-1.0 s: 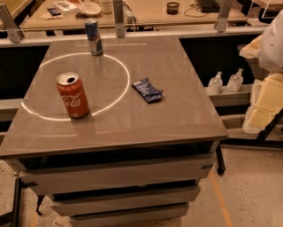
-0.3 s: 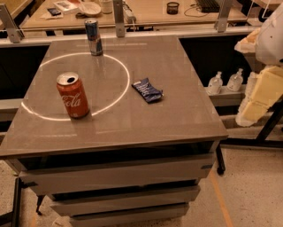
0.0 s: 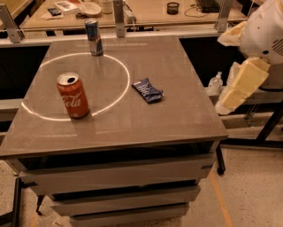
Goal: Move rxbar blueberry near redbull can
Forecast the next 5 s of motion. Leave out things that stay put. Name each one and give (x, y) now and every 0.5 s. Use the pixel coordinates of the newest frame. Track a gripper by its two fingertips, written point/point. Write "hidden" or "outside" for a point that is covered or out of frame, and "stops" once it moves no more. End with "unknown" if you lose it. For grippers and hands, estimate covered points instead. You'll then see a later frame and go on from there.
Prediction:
robot gripper: (220, 110)/(218, 40) (205, 106)/(206, 41) (191, 106)/(200, 44) (173, 109)/(189, 54) (161, 112)/(180, 62) (157, 115)/(179, 68) (150, 112)/(176, 69) (146, 112)/(174, 70) (142, 112)/(173, 70) (130, 106)/(164, 67) (125, 103)/(161, 65)

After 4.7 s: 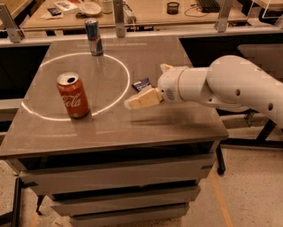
blue rxbar blueberry bar: (148, 90) (148, 90) (148, 90) (148, 90) (148, 90) (148, 90) (146, 91) (144, 90) (139, 81) (130, 67) (120, 56)
robot gripper: (126, 105)/(161, 66) (124, 102)/(160, 65) (125, 101)/(161, 66) (127, 102)/(162, 68) (128, 103)/(164, 69) (130, 104)/(163, 72) (134, 100)/(154, 78) (137, 95)/(146, 84) (134, 85)/(142, 75) (126, 72)/(134, 60) (117, 61)/(124, 49)

